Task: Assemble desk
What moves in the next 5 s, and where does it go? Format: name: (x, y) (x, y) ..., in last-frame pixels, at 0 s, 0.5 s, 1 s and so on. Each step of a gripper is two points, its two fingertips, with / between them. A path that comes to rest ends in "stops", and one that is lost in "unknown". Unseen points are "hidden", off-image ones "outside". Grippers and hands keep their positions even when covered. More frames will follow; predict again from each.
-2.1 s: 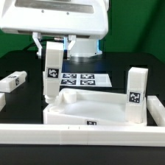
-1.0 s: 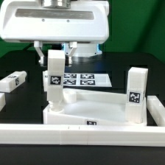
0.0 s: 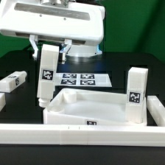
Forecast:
white desk leg: (48, 75) (65, 78) (65, 79) (60, 76) (60, 81) (59, 84) (57, 85) (46, 83) stops
white desk top: (96, 109) (96, 109) (96, 109) (96, 109) (96, 109) (95, 109) (91, 109) stops
white desk leg: (136, 95) (136, 95) (136, 95) (136, 95) (136, 95) (135, 94) (132, 89) stops
gripper: (41, 60)/(57, 62) (56, 63)/(71, 65) (58, 65)/(73, 66) (53, 61)/(68, 63) (52, 67)/(67, 68) (52, 71)/(67, 72) (50, 71)/(65, 73) (41, 70)/(73, 74) (42, 64)/(75, 68) (44, 48)/(79, 49) (54, 49)/(88, 46)

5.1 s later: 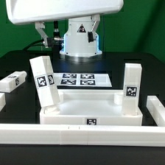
white desk leg: (46, 83) (46, 83) (46, 83) (46, 83) (46, 83) (46, 83) (49, 85) (52, 86) (55, 87) (58, 88) (61, 88)
white desk top: (91, 109) (91, 109) (91, 109) (91, 109) (91, 109) (91, 109) (88, 108) (86, 107) (83, 106) (81, 105) (80, 105)
white desk leg: (132, 89) (132, 89) (132, 89) (132, 89) (132, 89) (131, 89) (130, 86) (128, 84) (126, 81) (123, 79) (122, 79)
gripper: (53, 47)/(88, 43) (52, 47)/(86, 42) (24, 49)/(58, 44) (24, 56)/(56, 52) (22, 62)/(52, 58) (24, 68)/(55, 65) (39, 68)/(53, 66) (43, 72)/(58, 70) (43, 72)/(58, 70) (48, 74)/(63, 72) (49, 73)/(63, 72)

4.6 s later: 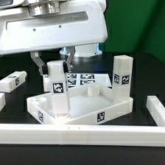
white desk leg: (59, 88) (61, 88) (63, 88) (66, 88) (68, 88) (68, 88) (67, 88) (66, 88) (64, 88) (67, 90) (66, 90)
white desk top: (80, 105) (80, 105) (80, 105) (80, 105) (80, 105) (80, 105) (80, 105) (82, 106) (88, 107) (106, 111) (109, 112)
white desk leg: (122, 79) (122, 78) (122, 78) (122, 78) (122, 78) (122, 78) (122, 78) (125, 79) (131, 82) (149, 91) (152, 93)
gripper: (48, 74)/(63, 72) (49, 73)/(63, 72) (52, 73)/(63, 73) (50, 73)/(71, 73) (47, 75)/(81, 71) (47, 77)/(81, 72) (51, 79)/(78, 74) (57, 79)/(71, 76) (57, 79)/(70, 77) (58, 80)/(73, 79) (56, 81)/(70, 80)

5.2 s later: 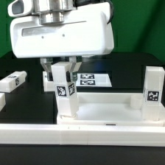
white desk leg: (65, 90) (66, 91) (67, 92) (67, 92) (67, 92) (67, 92) (67, 92) (69, 92) (68, 92) stops
gripper: (55, 80)/(68, 81) (59, 80)/(66, 81) (62, 80)/(64, 82) (58, 79)/(73, 82) (51, 80)/(80, 80) (53, 82)/(88, 81) (55, 81)/(82, 80) (61, 81)/(76, 80) (59, 81)/(74, 81) (58, 81)/(69, 82) (59, 81)/(66, 82)

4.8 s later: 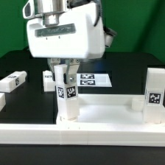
gripper: (59, 81)/(68, 82) (58, 81)/(68, 83) (54, 81)/(82, 82) (51, 81)/(85, 80) (49, 82)/(83, 80) (58, 82)/(73, 81) (57, 82)/(72, 82) (60, 82)/(73, 83) (66, 81)/(73, 83) (61, 80)/(79, 84) (56, 80)/(88, 81)

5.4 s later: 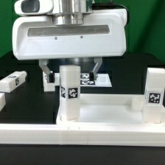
white desk leg: (70, 93) (70, 93) (68, 93) (66, 93) (67, 93) (68, 94) stops
gripper: (54, 82)/(88, 80) (53, 83)/(85, 80) (61, 82)/(75, 81) (58, 82)/(73, 82) (61, 81)/(72, 83) (63, 81)/(71, 84) (55, 80)/(79, 84) (52, 82)/(85, 82) (53, 84)/(86, 81) (52, 85)/(83, 80) (60, 84)/(74, 82)

